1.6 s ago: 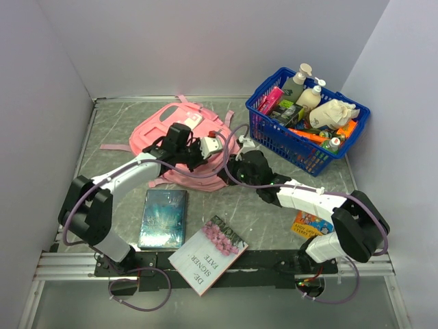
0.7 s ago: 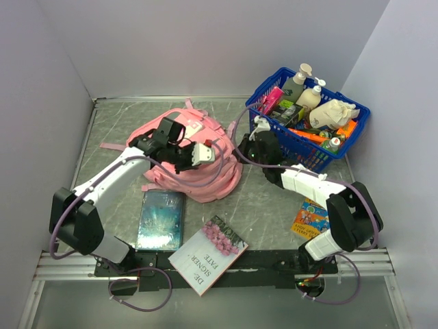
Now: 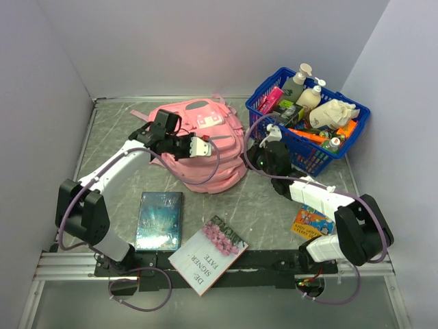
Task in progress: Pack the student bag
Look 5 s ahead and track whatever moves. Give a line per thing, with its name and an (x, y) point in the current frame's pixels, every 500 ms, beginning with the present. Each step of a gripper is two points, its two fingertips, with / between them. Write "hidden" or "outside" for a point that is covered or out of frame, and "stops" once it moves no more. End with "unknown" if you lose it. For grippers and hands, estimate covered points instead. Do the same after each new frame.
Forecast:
pink backpack: (199, 145) (199, 145) (198, 145) (198, 145) (198, 147) (196, 152) (195, 154) (197, 156) (204, 163) (198, 155) (191, 149)
teal book: (159, 221) (159, 221) (159, 221) (159, 221) (159, 221) (155, 223) (153, 223) (153, 223) (150, 223) (146, 221) (144, 220)
robot's left gripper: (198, 151)/(198, 154) (206, 143)/(210, 158) (218, 153)/(222, 165) (220, 152)/(222, 161) (219, 158)/(219, 158) (210, 162)/(210, 162) (209, 164)/(209, 164) (211, 162)/(211, 162) (213, 176)/(213, 176) (201, 161)/(201, 161) (193, 152)/(193, 152)
robot's right gripper: (243, 154)/(243, 154) (240, 165)/(240, 165) (240, 164)/(240, 164) (238, 165)/(238, 165) (239, 166)/(239, 166) (238, 157)/(238, 157) (242, 157)/(242, 157) (245, 149)/(245, 149) (260, 139)/(260, 139) (245, 157)/(251, 156) (223, 154)/(230, 145)

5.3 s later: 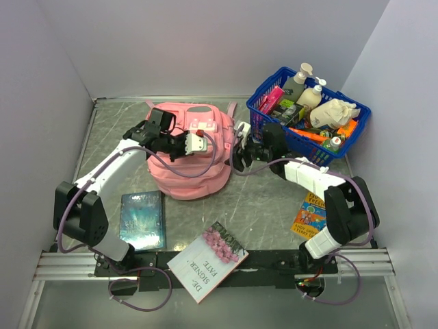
pink backpack: (190, 150) (190, 154) (188, 156) (190, 167) (186, 159) (181, 146) (184, 163) (179, 171) (177, 174) stops
robot's left gripper: (194, 154)/(194, 154) (196, 157)/(196, 157) (195, 157)/(195, 157) (200, 168)/(200, 168) (197, 159)/(197, 159) (191, 141)/(191, 141) (187, 154)/(187, 154) (174, 178)/(174, 178) (171, 179)/(171, 179) (171, 189)/(169, 201) (194, 184)/(191, 209)
robot's right gripper: (225, 162)/(231, 150) (225, 169)/(230, 158) (225, 165)/(225, 165) (231, 156)/(231, 156) (233, 148)/(241, 143) (234, 156)/(251, 153) (230, 155)/(244, 152) (231, 175)/(244, 170) (230, 189)/(241, 182) (225, 182)/(236, 175) (224, 181)/(235, 175)

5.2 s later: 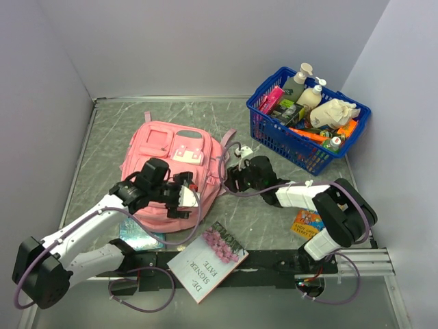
pink backpack: (174, 175) (174, 175) (174, 175) (175, 177) (178, 179) (178, 179) (179, 179) (179, 179) (181, 179) (181, 176) (185, 168)
robot's left gripper: (194, 186)/(191, 211) (189, 184)/(191, 202) (188, 189)/(188, 189) (188, 183)/(188, 183) (187, 182)/(187, 182) (188, 178)/(188, 178) (189, 174)/(189, 174) (190, 172)/(190, 172) (190, 171)/(190, 171) (191, 169)/(191, 169) (201, 162)/(201, 162)
robot's right gripper: (225, 183)/(236, 176) (225, 181)/(236, 175) (225, 181)/(236, 175) (223, 184)/(234, 173) (225, 191)/(234, 182) (221, 188)/(230, 180) (223, 193)/(232, 184) (223, 188)/(231, 180) (223, 182)/(225, 181) (226, 185)/(228, 183) (227, 190)/(229, 189)

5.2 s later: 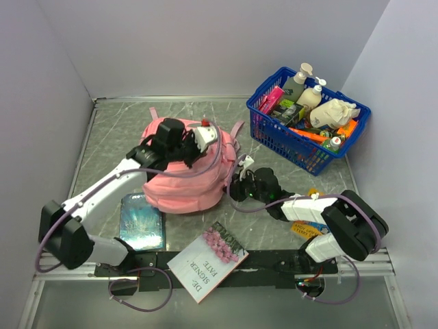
pink backpack: (188, 164) (184, 158) (181, 152) (190, 147) (197, 142) (197, 140) (198, 138) (196, 140) (192, 141) stops
robot's left gripper: (206, 153)/(206, 153) (211, 146)/(211, 146) (205, 138)/(205, 138) (220, 130)/(220, 130) (227, 123)/(227, 123) (225, 116)/(225, 116) (222, 112)/(222, 112) (213, 106)/(213, 106) (206, 107)/(206, 107) (205, 102)/(205, 102) (202, 101)/(202, 101)
robot's right gripper: (224, 189)/(225, 187) (224, 183)/(225, 182) (208, 177)/(208, 177) (220, 170)/(220, 170) (203, 176)/(203, 176) (195, 175)/(195, 175) (175, 181)/(179, 176) (182, 184)/(188, 178) (208, 169)/(208, 169) (204, 186)/(204, 186) (209, 187)/(216, 184)

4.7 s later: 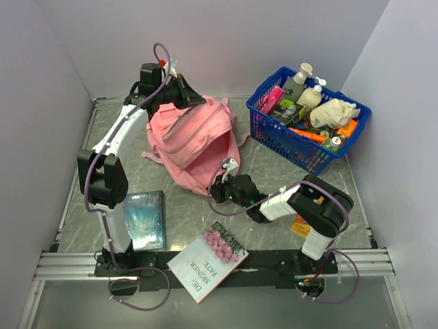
pink backpack: (194, 144) (188, 141) (185, 142) (185, 142) (185, 142) (185, 142) (185, 142) (185, 142) (182, 142) (176, 139) (172, 137)
white book with pink flowers: (207, 263) (207, 263) (207, 263) (207, 263) (207, 263) (207, 263) (207, 263) (208, 261) (219, 232) (234, 207) (239, 200)
robot's left gripper: (204, 100)/(204, 100) (201, 106)/(201, 106) (199, 109)/(199, 109) (199, 109)/(199, 109) (199, 109)/(199, 109) (199, 109)/(199, 109) (199, 110)/(199, 110) (198, 110)/(198, 110) (196, 109)/(196, 109) (187, 105)/(187, 105) (182, 103)/(182, 103)
robot's right gripper: (207, 189)/(207, 189) (214, 188)/(224, 184) (218, 222)/(221, 220) (217, 222)/(218, 221) (219, 219)/(219, 219) (219, 218)/(221, 216) (216, 223)/(217, 222) (214, 224)/(214, 224) (236, 196)/(236, 196) (264, 184)/(264, 184) (262, 189)/(279, 199)

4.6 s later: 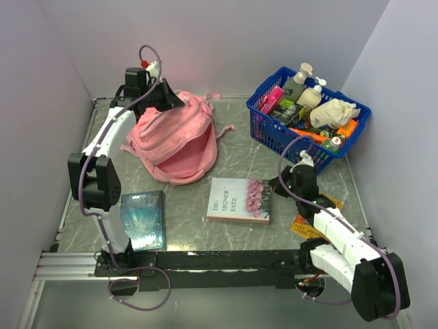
white book with pink flowers: (239, 200) (239, 200) (239, 200) (237, 199) (235, 193) (234, 175) (221, 158) (209, 143) (199, 137) (191, 137) (186, 143)
robot's left gripper: (184, 104)/(184, 104) (182, 103)/(182, 103) (184, 105)/(184, 105) (184, 106)/(184, 106) (184, 106)/(184, 106) (184, 106)/(184, 106) (186, 104)/(186, 104) (191, 99)/(191, 99) (189, 95)/(189, 95) (184, 94)/(184, 94) (185, 94)/(185, 94)
robot's right gripper: (271, 182)/(271, 182) (261, 188)/(278, 198) (266, 177)/(277, 184) (264, 181)/(267, 183) (266, 174)/(266, 174) (262, 150)/(262, 150) (248, 134)/(248, 134) (240, 119)/(240, 119) (222, 100)/(222, 100) (210, 123)/(221, 136) (202, 150)/(212, 152)

